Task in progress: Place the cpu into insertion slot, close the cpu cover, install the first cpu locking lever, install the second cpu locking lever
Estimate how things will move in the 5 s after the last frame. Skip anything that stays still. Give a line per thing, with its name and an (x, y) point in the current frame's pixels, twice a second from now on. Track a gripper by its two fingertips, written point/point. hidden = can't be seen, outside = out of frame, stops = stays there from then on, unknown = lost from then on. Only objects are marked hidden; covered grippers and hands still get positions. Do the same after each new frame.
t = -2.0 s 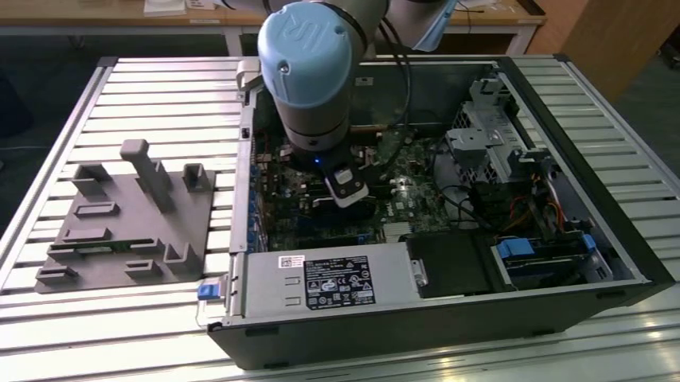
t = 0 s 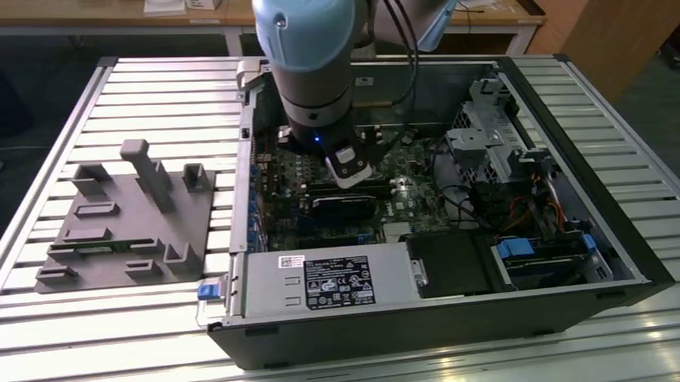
gripper: (327, 168)/(327, 168) (328, 163)/(327, 163) (331, 166)/(331, 166) (336, 169)/(336, 169) (343, 170)/(342, 170) (346, 170)/(346, 170) (346, 172)/(346, 172) (346, 172)/(346, 172) (341, 173)/(340, 173) (340, 175)/(340, 175) (339, 178)/(339, 178)

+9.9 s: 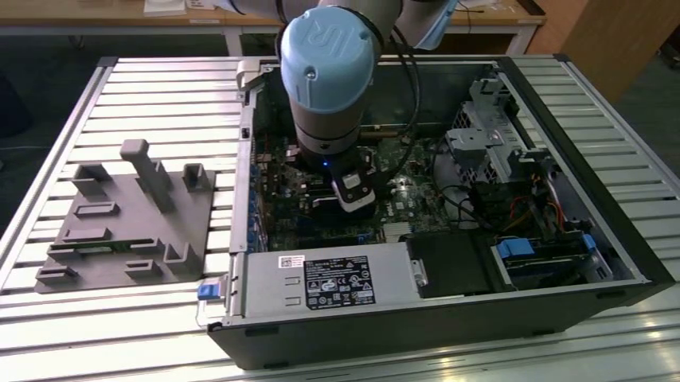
gripper: (330, 184)/(329, 184) (329, 184)/(329, 183) (329, 184)/(329, 184) (329, 184)/(329, 184) (329, 179)/(329, 179) (331, 179)/(330, 179) (336, 180)/(336, 180) (342, 178)/(342, 178) (346, 176)/(346, 176) (348, 174)/(348, 173) (350, 170)/(350, 170)

